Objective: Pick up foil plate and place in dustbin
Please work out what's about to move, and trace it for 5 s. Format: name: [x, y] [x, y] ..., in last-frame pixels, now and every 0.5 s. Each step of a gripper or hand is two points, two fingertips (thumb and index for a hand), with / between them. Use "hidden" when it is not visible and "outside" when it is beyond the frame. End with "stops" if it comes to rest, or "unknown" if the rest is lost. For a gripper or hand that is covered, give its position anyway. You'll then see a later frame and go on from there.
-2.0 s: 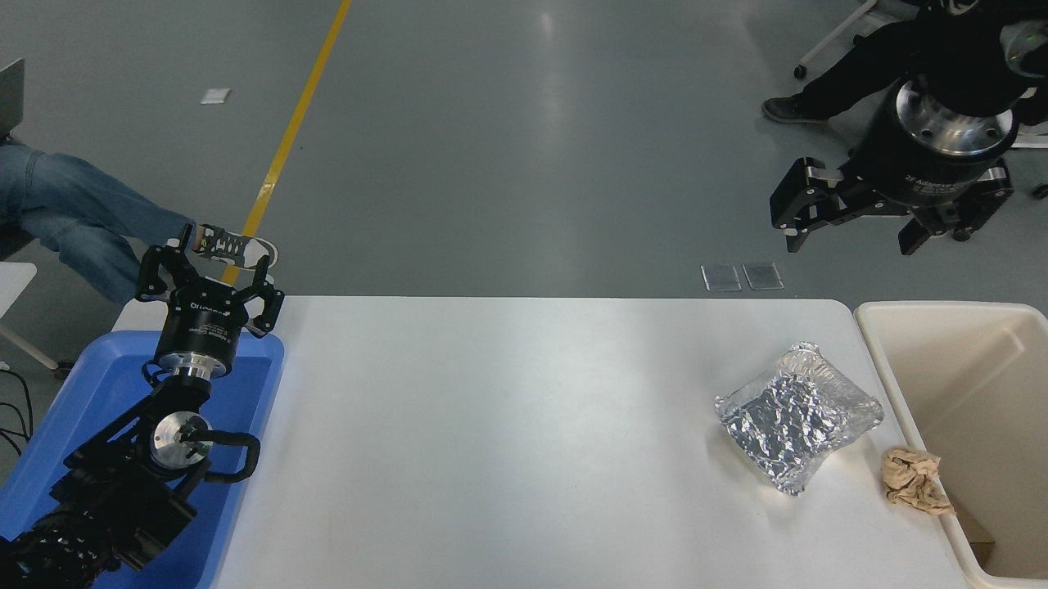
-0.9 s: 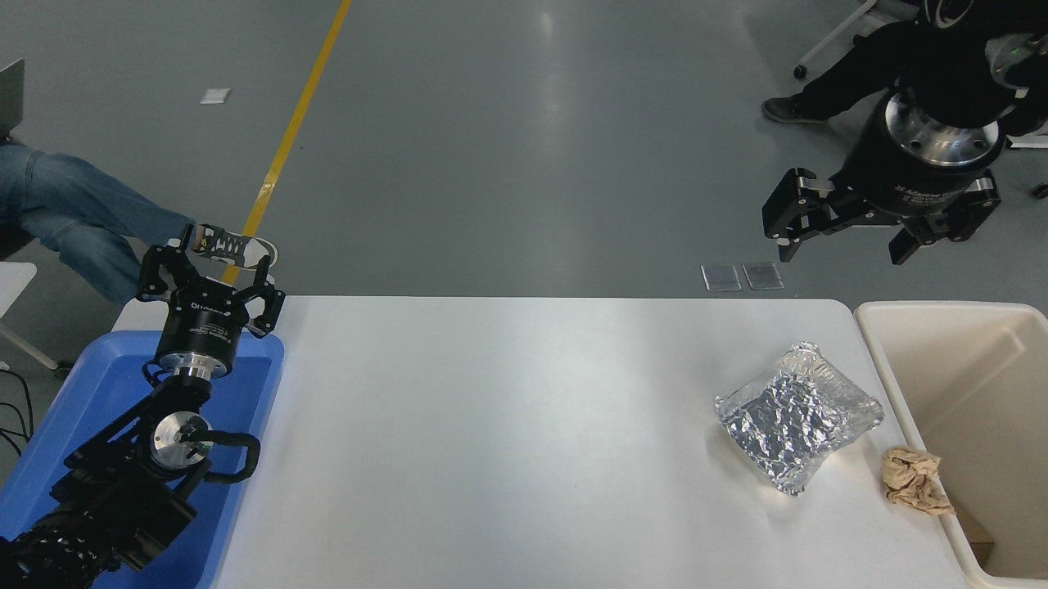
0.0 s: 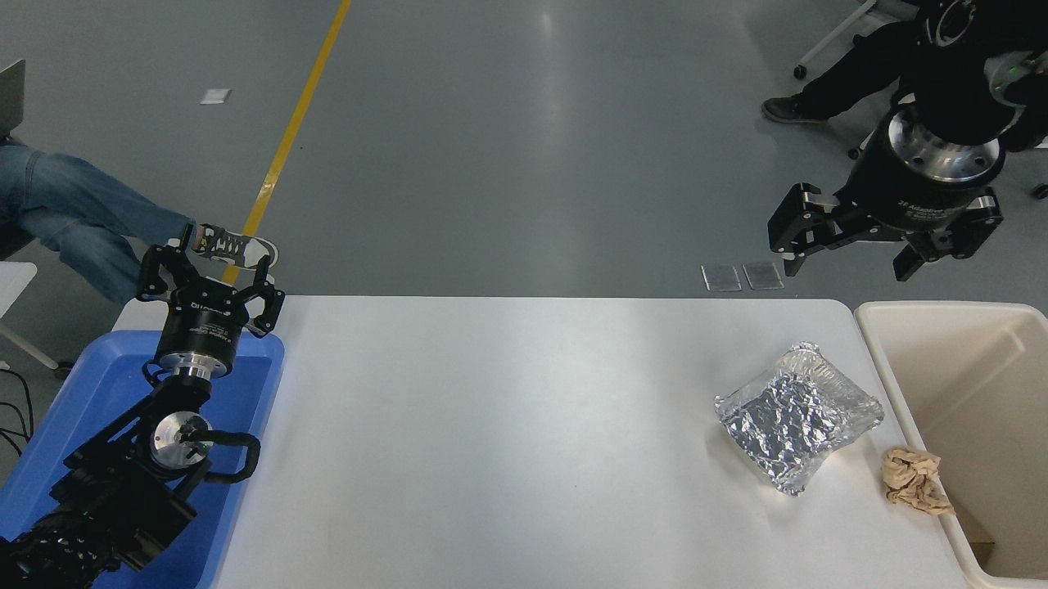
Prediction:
aluminum foil tray: [797, 417] [797, 417] [797, 417] [797, 417] [797, 417] [797, 417] [797, 417] [795, 420] [792, 424] [781, 380] [743, 290]
human hand on the left: outside outside outside outside [930, 43]/[917, 41] outside outside outside outside [776, 218]/[768, 224] outside
human hand on the right: outside outside outside [891, 36]/[882, 49] [902, 61]/[889, 69] [904, 73]/[888, 82] [889, 106]/[870, 111] [859, 146]/[839, 153] [786, 221]/[763, 232] [725, 227]/[701, 237] outside
robot's right gripper: [798, 265]/[900, 270] [793, 326]/[886, 341] [800, 321]/[874, 365] [801, 367]/[864, 415] [793, 389]/[849, 437] [806, 414]/[859, 461] [795, 442]/[827, 479] [824, 465]/[824, 465] [821, 475]/[821, 475] [823, 426]/[823, 426] [786, 318]/[786, 318]

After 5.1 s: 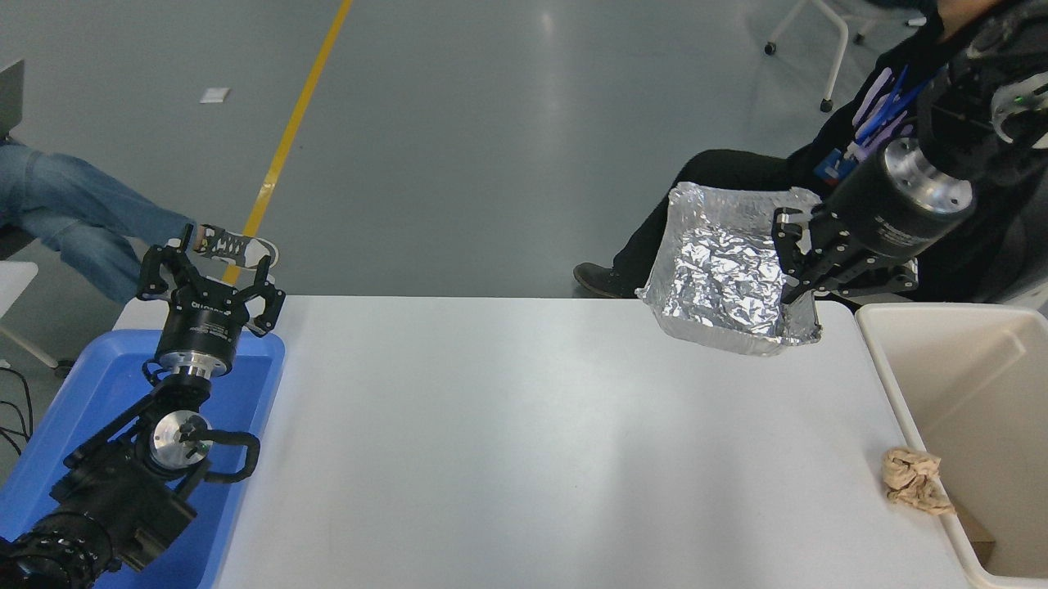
aluminum foil tray: [734, 268] [755, 234] [818, 227] [944, 263] [1015, 332] [1038, 389] [1046, 405] [1046, 406] [971, 463] hidden hidden
human hand on the left: outside outside outside outside outside [707, 209]/[698, 219] [696, 211]/[685, 224] [686, 214]/[675, 228] [703, 197]/[695, 213] [719, 196]/[709, 211] [725, 181]/[712, 191]
human hand on the right: outside outside outside [779, 180]/[754, 188] [727, 187]/[704, 200] [695, 222]/[673, 240] [683, 231]/[662, 250] [683, 229]/[663, 250] [746, 160]/[730, 170] [868, 48]/[834, 60] [707, 194]/[698, 203]
robot's right gripper: [791, 296]/[791, 296] [817, 259]/[817, 259] [872, 255]/[872, 255] [1009, 306]/[1009, 306] outside outside outside outside outside outside outside

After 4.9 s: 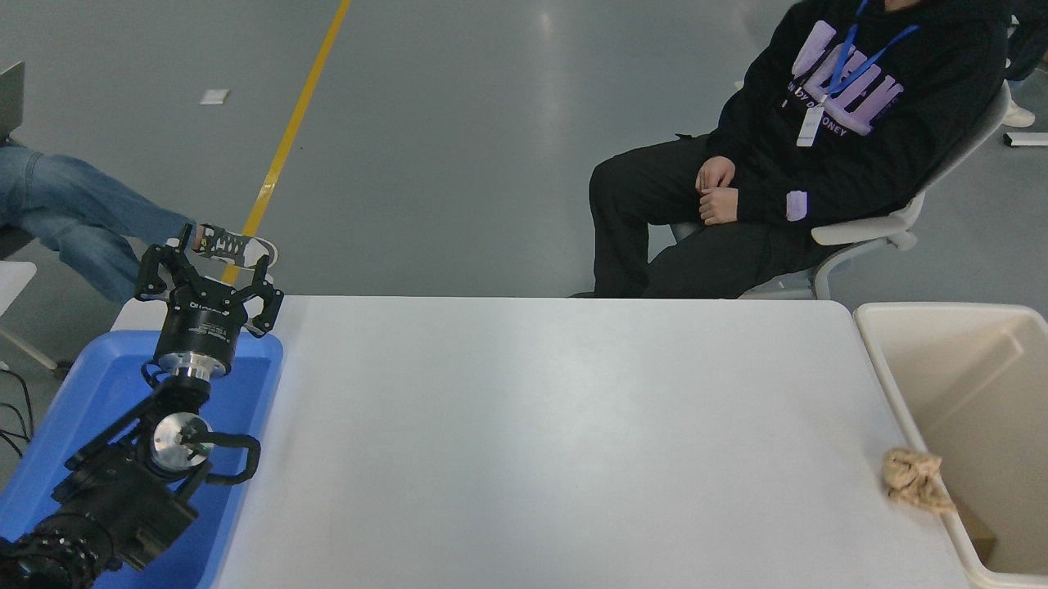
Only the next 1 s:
robot's right gripper: outside [987, 338]/outside [855, 305]/[949, 325]

